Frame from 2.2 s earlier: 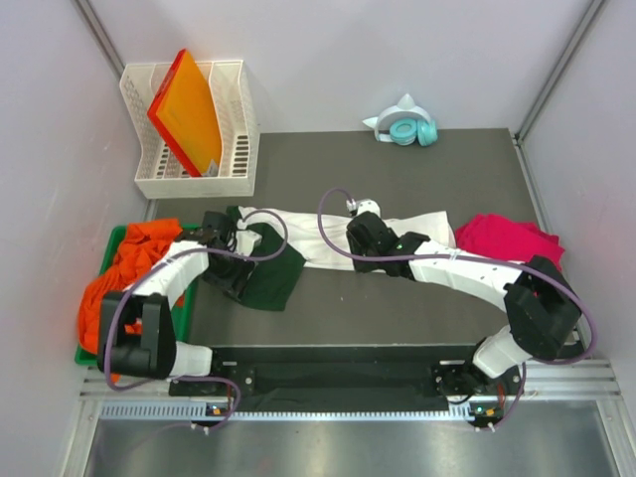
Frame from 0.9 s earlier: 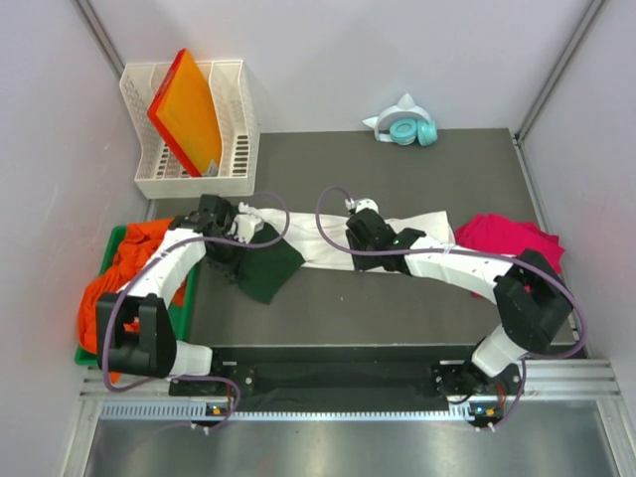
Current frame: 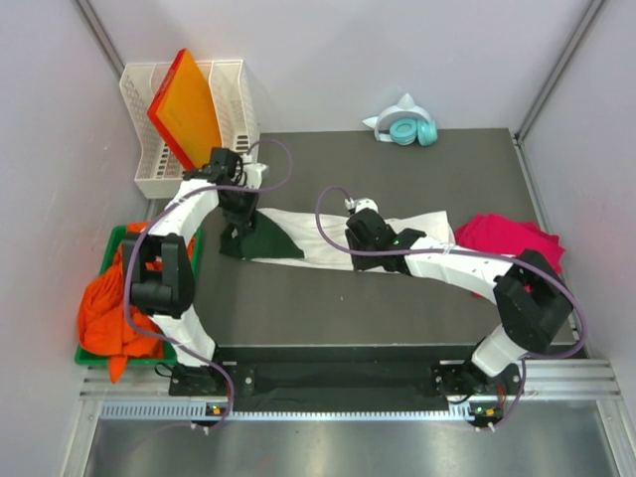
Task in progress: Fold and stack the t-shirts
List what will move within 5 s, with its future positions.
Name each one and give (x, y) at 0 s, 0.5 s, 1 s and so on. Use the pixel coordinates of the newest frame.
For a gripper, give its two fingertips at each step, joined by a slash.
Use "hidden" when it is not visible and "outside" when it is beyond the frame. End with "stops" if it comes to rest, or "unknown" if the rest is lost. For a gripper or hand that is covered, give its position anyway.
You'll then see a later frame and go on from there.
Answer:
robot's left gripper: (253, 228)/(253, 228) (268, 214)/(268, 214) (258, 217)/(258, 217) (254, 247)/(254, 247) (267, 228)/(267, 228) (260, 222)/(278, 227) (242, 192)/(271, 200) (210, 198)/(242, 202) (198, 207)/(231, 209) (198, 216)/(231, 216) (196, 218)/(228, 217)
robot's right gripper: (354, 260)/(362, 258) (356, 263)/(363, 261) (357, 263)/(364, 261) (354, 259)/(361, 257) (355, 259)/(362, 257) (358, 261)/(365, 259) (337, 245)/(345, 241) (289, 262)/(294, 255) (268, 256)/(273, 247) (239, 245)/(246, 237) (253, 241)/(259, 235)

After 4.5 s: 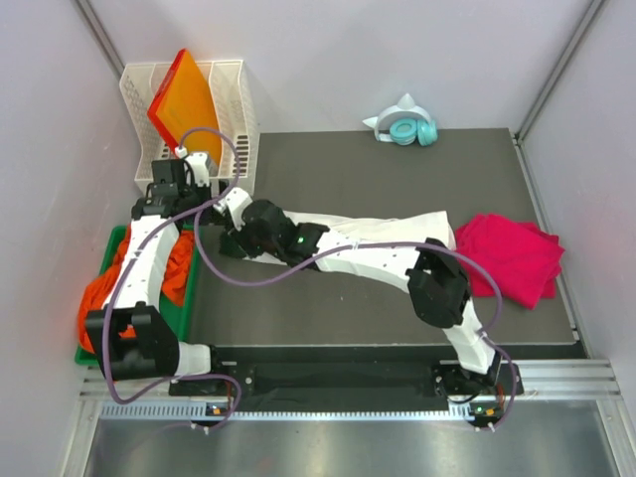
robot's left gripper: (198, 216)/(231, 216) (196, 218)/(228, 217) (198, 221)/(230, 219) (198, 222)/(230, 220) (200, 223)/(231, 222) (200, 223)/(231, 221) (203, 223)/(234, 222) (212, 230)/(240, 228) (211, 230)/(239, 229) (211, 230)/(239, 229) (236, 225)/(263, 228)
robot's right gripper: (239, 241)/(246, 233) (253, 241)/(259, 235) (258, 251)/(264, 245) (261, 255)/(268, 249) (267, 256)/(272, 252) (273, 251)/(273, 250) (278, 230)/(278, 230) (302, 229)/(302, 229) (322, 221)/(322, 221) (320, 215)/(331, 211) (290, 201)/(298, 199)

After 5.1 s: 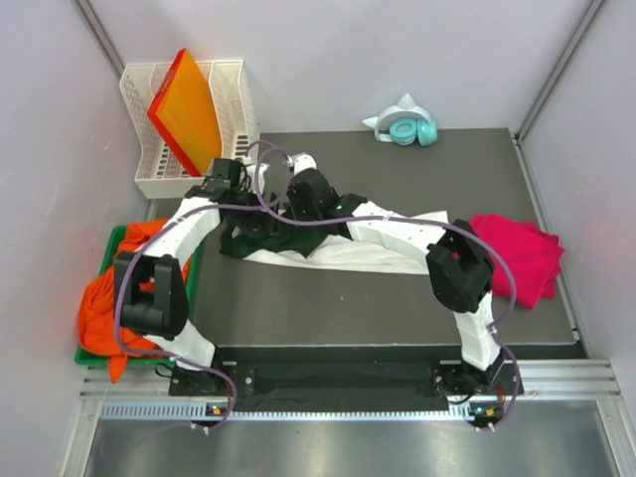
robot's left gripper: (251, 224)/(278, 230) (262, 232)/(287, 238) (252, 245)/(277, 252) (247, 246)/(272, 252) (244, 247)/(269, 253) (244, 245)/(269, 251) (246, 242)/(271, 247) (245, 245)/(271, 250) (243, 250)/(268, 256) stops
robot's right gripper: (294, 213)/(299, 210) (304, 232)/(308, 230) (313, 249)/(317, 248) (308, 218)/(312, 217) (331, 202)/(335, 202) (301, 190)/(305, 189) (303, 241)/(304, 241) (310, 230)/(311, 230) (313, 215)/(313, 215) (325, 210)/(326, 210) (331, 205)/(332, 204)

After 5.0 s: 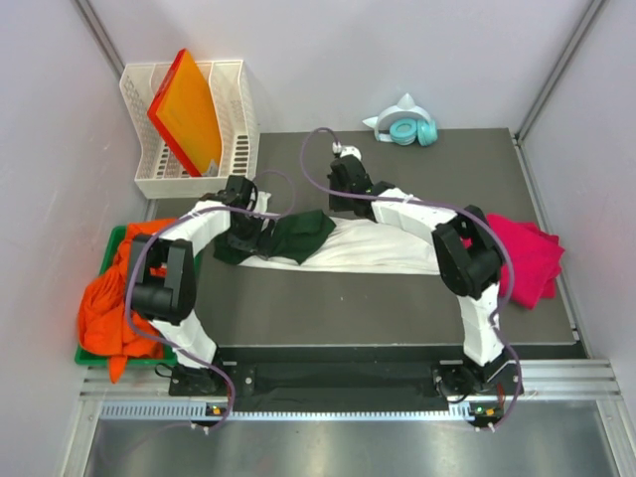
robot's left gripper: (242, 252)/(267, 258) (252, 222)/(277, 226) (252, 231)/(276, 234) (246, 231)/(271, 234) (248, 211)/(273, 216) (264, 238)/(286, 245) (259, 244)/(281, 252) (259, 245)/(280, 253) (260, 255)/(261, 255) (257, 276)/(257, 276) (257, 274)/(257, 274)
robot's right gripper: (331, 202)/(331, 202) (290, 204)/(291, 204) (310, 246)/(310, 246) (312, 240)/(312, 240) (332, 196)/(336, 195) (390, 205)/(393, 205) (392, 222)/(395, 222) (394, 223)/(396, 223) (394, 223)/(396, 223) (395, 223)/(396, 223) (401, 235)/(401, 235)

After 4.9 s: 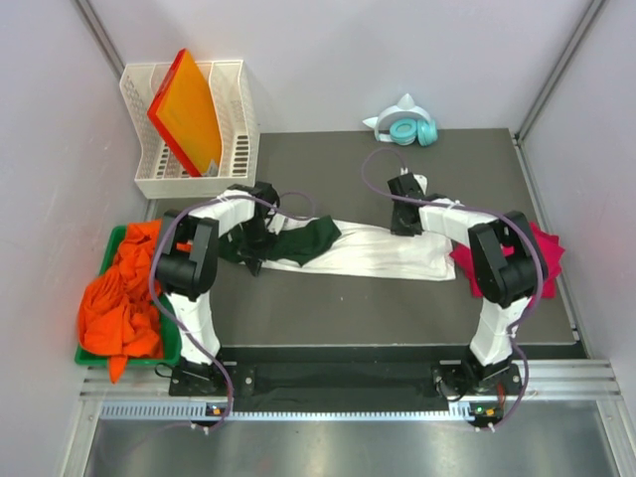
white t-shirt with green sleeves: (340, 246) (353, 248) (361, 255) (349, 264) (342, 262) (341, 263) (341, 263) (341, 263) (348, 258) (350, 254) (349, 251)
robot's left gripper: (257, 274)/(257, 274) (269, 244)/(269, 244) (291, 217)/(291, 217) (322, 205)/(322, 205) (326, 196)/(327, 197) (295, 191)/(304, 195) (316, 235)/(316, 235) (327, 243)/(327, 243) (332, 230)/(332, 230) (325, 213)/(325, 213) (301, 213)/(305, 214)
robot's right gripper: (401, 233)/(401, 233) (402, 250)/(403, 250) (384, 274)/(385, 274) (350, 298)/(350, 298) (341, 300)/(342, 300) (363, 183)/(366, 183) (356, 210)/(357, 210) (357, 219)/(358, 219) (350, 203)/(352, 203) (351, 192)/(352, 193) (368, 190)/(378, 191)

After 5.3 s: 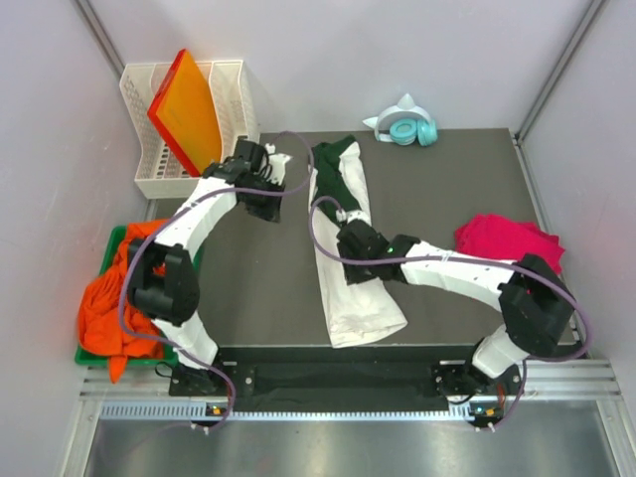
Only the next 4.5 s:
robot's left gripper: (276, 220)/(279, 221) (260, 226)/(262, 227) (257, 231)/(260, 231) (259, 240)/(261, 241) (223, 232)/(226, 232) (217, 238)/(235, 237) (218, 234)/(247, 235) stops
robot's right gripper: (347, 274)/(356, 272) (336, 299)/(344, 296) (311, 295)/(319, 292) (353, 246)/(364, 244) (415, 230)/(439, 231) (403, 226)/(431, 226) (391, 219)/(424, 218) (387, 221)/(422, 220) (396, 217)/(437, 216) (404, 240)/(445, 238)

